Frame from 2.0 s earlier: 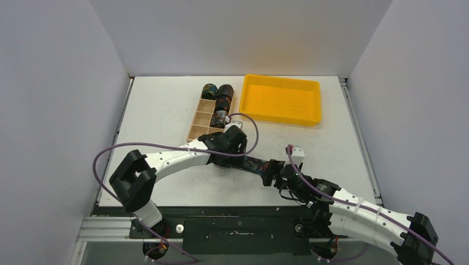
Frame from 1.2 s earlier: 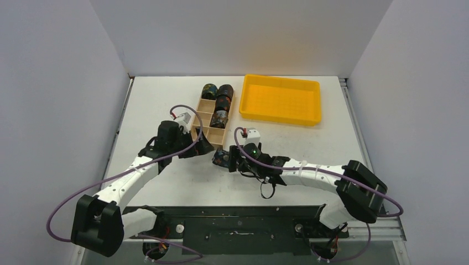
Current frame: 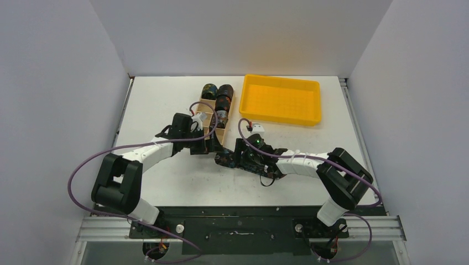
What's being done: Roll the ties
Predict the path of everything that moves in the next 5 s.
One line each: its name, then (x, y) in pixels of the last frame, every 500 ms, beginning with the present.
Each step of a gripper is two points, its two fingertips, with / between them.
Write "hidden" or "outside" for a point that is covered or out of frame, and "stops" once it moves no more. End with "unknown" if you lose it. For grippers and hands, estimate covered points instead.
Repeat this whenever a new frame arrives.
dark floral tie: (240, 163) (241, 163) (241, 164) (242, 165) (243, 166) (239, 165) (236, 163) (234, 170) (233, 177) (232, 177) (231, 174)
robot's left gripper: (209, 152)/(224, 150) (212, 155)/(227, 154) (219, 157)/(229, 155) (224, 158)/(228, 157) (223, 162)/(226, 161) (214, 166)/(218, 165) (209, 164)/(213, 163) (207, 167)/(211, 167) (206, 174)/(211, 175) (204, 173)/(209, 173) (201, 163)/(206, 164)
robot's right gripper: (233, 157)/(247, 156) (236, 158)/(248, 158) (236, 158)/(248, 158) (236, 158)/(248, 158) (246, 155)/(260, 155) (262, 166)/(272, 166) (261, 163)/(265, 163) (259, 175)/(262, 175) (260, 177)/(264, 176) (255, 177)/(257, 176) (257, 181)/(259, 180)

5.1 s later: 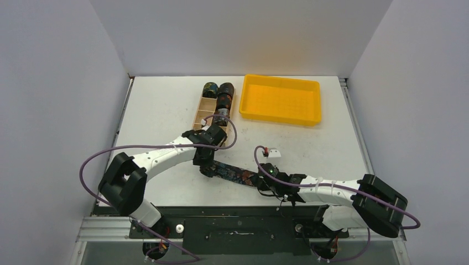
robot's left gripper: (201, 164)/(206, 165) (203, 163)/(208, 164) (208, 160)/(213, 161) (218, 161)/(222, 163) (219, 162)/(237, 168) (197, 147)/(220, 147) (198, 159)/(214, 156) (201, 165)/(216, 158) (206, 164)/(221, 158) (217, 161)/(231, 155) (223, 164)/(229, 161)
robot's right gripper: (256, 181)/(259, 181) (258, 182)/(269, 181) (263, 179)/(274, 179) (266, 180)/(276, 180) (266, 180)/(276, 180) (255, 180)/(272, 178) (224, 161)/(237, 159) (228, 163)/(240, 161) (233, 163)/(244, 163) stops

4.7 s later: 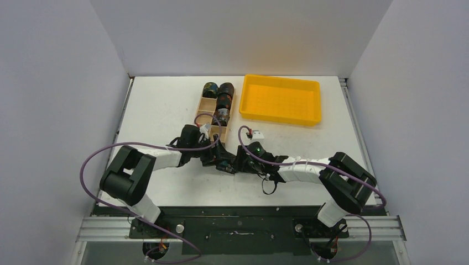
robot's left gripper: (221, 162)/(231, 157) (226, 163)/(229, 162) (228, 168)/(232, 167) (229, 164)/(233, 164) (217, 159)/(223, 161) (221, 156)/(225, 159) (229, 156)/(235, 161) (231, 155)/(248, 167) (223, 148)/(245, 156) (212, 156)/(235, 159) (195, 170)/(213, 168)
robot's right gripper: (235, 163)/(244, 163) (236, 164)/(246, 163) (255, 160)/(265, 161) (259, 173)/(268, 173) (264, 176)/(274, 176) (265, 185)/(275, 185) (263, 189)/(274, 188) (261, 188)/(272, 187) (258, 188)/(270, 186) (254, 180)/(267, 178) (254, 161)/(267, 163)

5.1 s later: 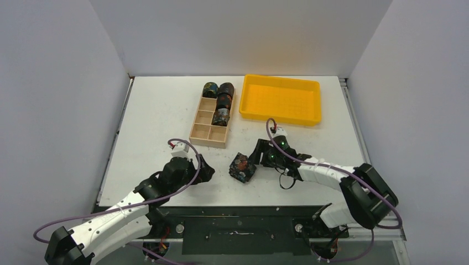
dark floral tie: (243, 168) (240, 169) (238, 169) (237, 169) (237, 169) (233, 165) (225, 158) (218, 154) (217, 153) stops
robot's left gripper: (197, 172)/(213, 170) (198, 175)/(214, 172) (198, 175)/(214, 172) (191, 167)/(208, 163) (191, 168)/(207, 163) (190, 169)/(207, 164) (189, 171)/(206, 166) (189, 170)/(205, 165) stops
robot's right gripper: (249, 158)/(262, 160) (237, 156)/(246, 157) (235, 151)/(246, 151) (245, 155)/(251, 154) (247, 195)/(250, 194) (240, 176)/(243, 175) (231, 168)/(234, 168) (221, 163)/(224, 162) (216, 173)/(220, 172) (214, 161)/(217, 161) (213, 163)/(221, 162)

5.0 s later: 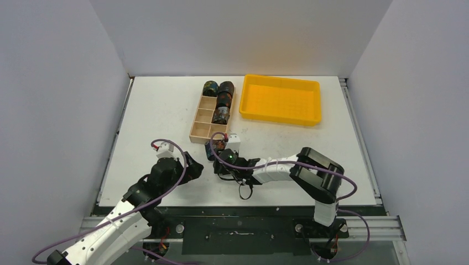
robot's left gripper: (185, 171)/(202, 166) (185, 164)/(202, 156) (196, 152)/(207, 143) (189, 152)/(197, 141) (202, 155)/(210, 146) (199, 153)/(210, 143) (198, 157)/(208, 149) (199, 158)/(208, 151) (200, 158)/(208, 151) (200, 158)/(209, 151) (196, 150)/(206, 143)
robot's right gripper: (215, 165)/(224, 163) (237, 155)/(254, 155) (237, 143)/(250, 147) (240, 141)/(256, 144) (228, 140)/(244, 141) (219, 147)/(236, 149) (218, 147)/(234, 150) (212, 146)/(228, 150) (211, 147)/(224, 151) (216, 152)/(220, 153) (217, 153)/(224, 155)

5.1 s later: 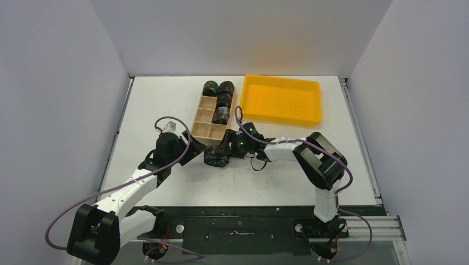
dark floral tie: (216, 156) (216, 155) (217, 155) (216, 149) (213, 146) stops
robot's left gripper: (195, 153)/(205, 146) (210, 173)/(215, 171) (219, 170)/(220, 170) (223, 157)/(224, 156) (221, 162)/(222, 162) (193, 149)/(206, 142) (192, 155)/(202, 146) (197, 155)/(204, 148) (199, 153)/(205, 146) stops
robot's right gripper: (215, 152)/(226, 155) (226, 144)/(243, 146) (237, 150)/(255, 152) (237, 152)/(253, 156) (231, 149)/(246, 153) (227, 144)/(241, 148) (222, 143)/(236, 149) (216, 140)/(230, 146) (211, 142)/(224, 148) stops

